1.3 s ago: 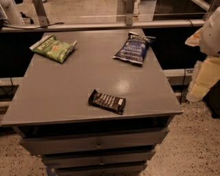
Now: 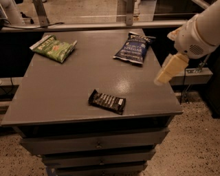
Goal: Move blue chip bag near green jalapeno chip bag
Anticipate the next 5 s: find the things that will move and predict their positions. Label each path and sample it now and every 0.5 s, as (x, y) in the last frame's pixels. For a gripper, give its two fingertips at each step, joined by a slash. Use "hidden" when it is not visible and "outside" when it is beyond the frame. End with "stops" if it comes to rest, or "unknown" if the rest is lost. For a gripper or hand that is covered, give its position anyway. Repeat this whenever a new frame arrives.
blue chip bag: (134, 48) (134, 48) (134, 48) (134, 48) (134, 48) (133, 47) (131, 45) (130, 46) (123, 45) (111, 40) (98, 39)
robot gripper: (156, 82)/(168, 36) (136, 67)/(154, 29) (125, 60)/(144, 30) (122, 59)/(141, 36) (126, 62)/(145, 40) (130, 61)/(145, 45) (134, 57)/(140, 51) (134, 53)/(138, 49) (129, 47)/(133, 44) (119, 37)/(122, 34) (106, 34)/(109, 31)

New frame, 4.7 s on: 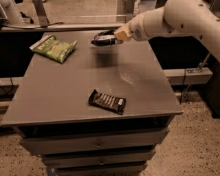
blue chip bag: (107, 38) (93, 39) (79, 40) (70, 42) (69, 45) (78, 45) (86, 46) (86, 48) (87, 52) stops
robot gripper: (115, 34)/(119, 31) (101, 34)/(104, 31) (87, 33)/(89, 31) (77, 35)/(80, 32) (78, 40)/(80, 37) (89, 41)/(92, 38) (98, 43)/(100, 40) (96, 46)/(100, 40) (92, 51)/(100, 36) (103, 56)/(114, 36) (114, 62)/(128, 35)

